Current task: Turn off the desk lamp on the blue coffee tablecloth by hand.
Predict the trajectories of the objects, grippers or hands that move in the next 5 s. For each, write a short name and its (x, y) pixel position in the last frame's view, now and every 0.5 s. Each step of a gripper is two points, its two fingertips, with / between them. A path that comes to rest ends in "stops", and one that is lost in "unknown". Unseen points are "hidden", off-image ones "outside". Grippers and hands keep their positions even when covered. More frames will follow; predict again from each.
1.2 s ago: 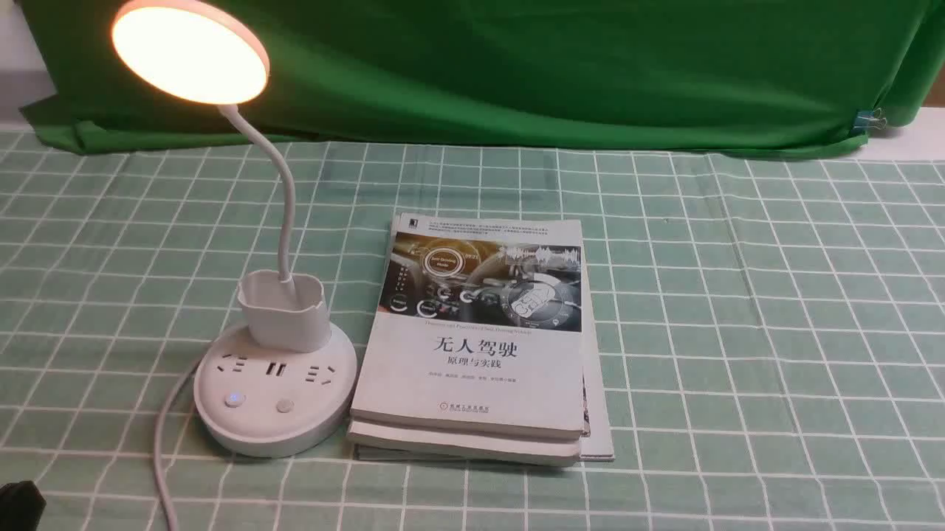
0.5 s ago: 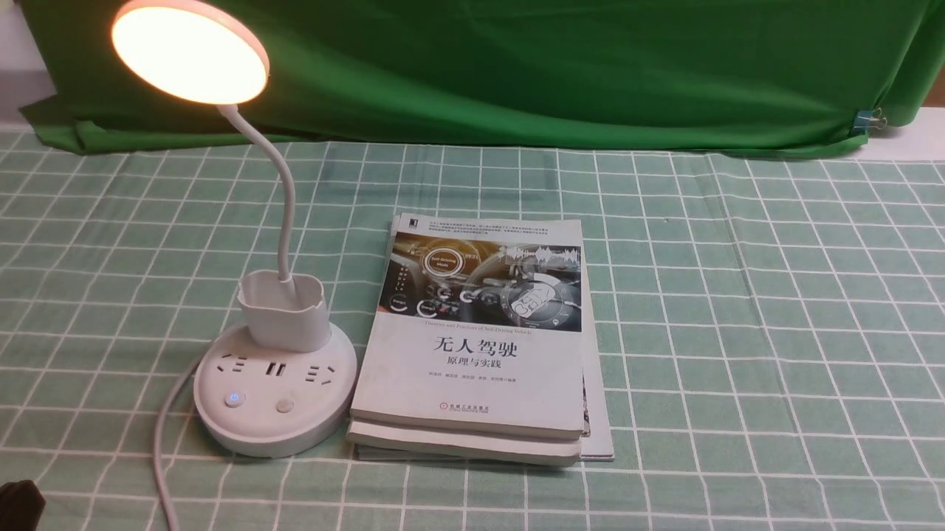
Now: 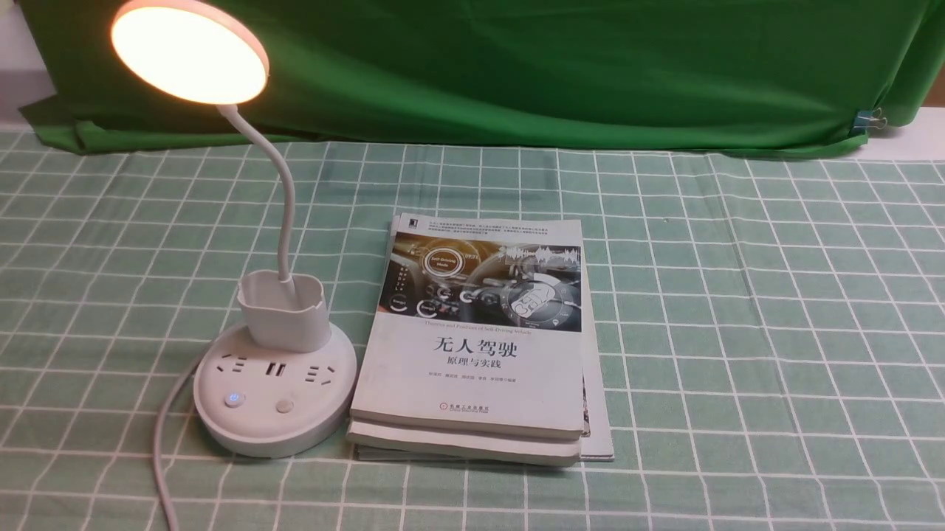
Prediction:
robot's left gripper: outside (72, 395)/(75, 394) (200, 464)/(203, 464) (293, 396)/(293, 396) (297, 380)/(298, 380) (306, 400)/(306, 400) (302, 359)/(302, 360) (304, 394)/(304, 394) (294, 356)/(294, 356) (299, 393)/(299, 394) (284, 325)/(284, 325)

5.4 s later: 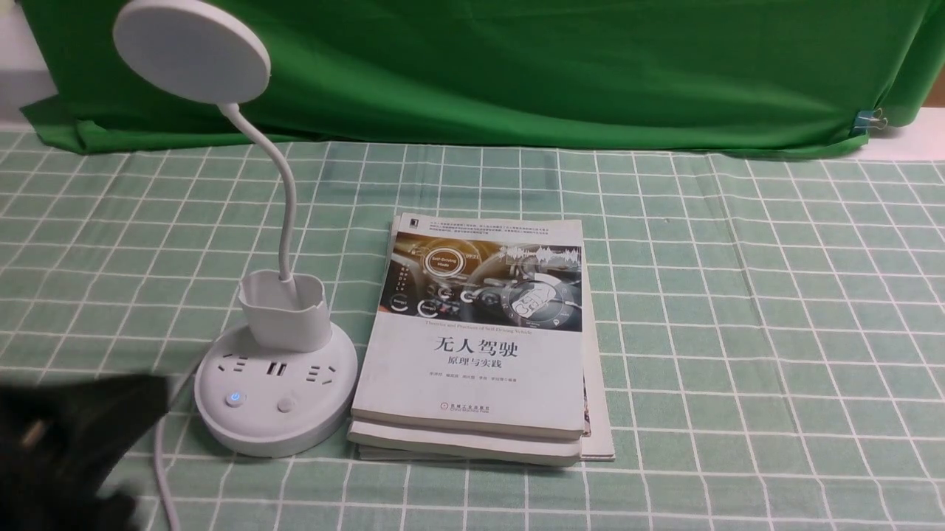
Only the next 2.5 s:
robot's left gripper: (173, 380)/(173, 380) (85, 436)/(85, 437) (33, 410)/(34, 410) (15, 473)/(15, 473) (25, 482)/(25, 482) (29, 481)/(30, 481)

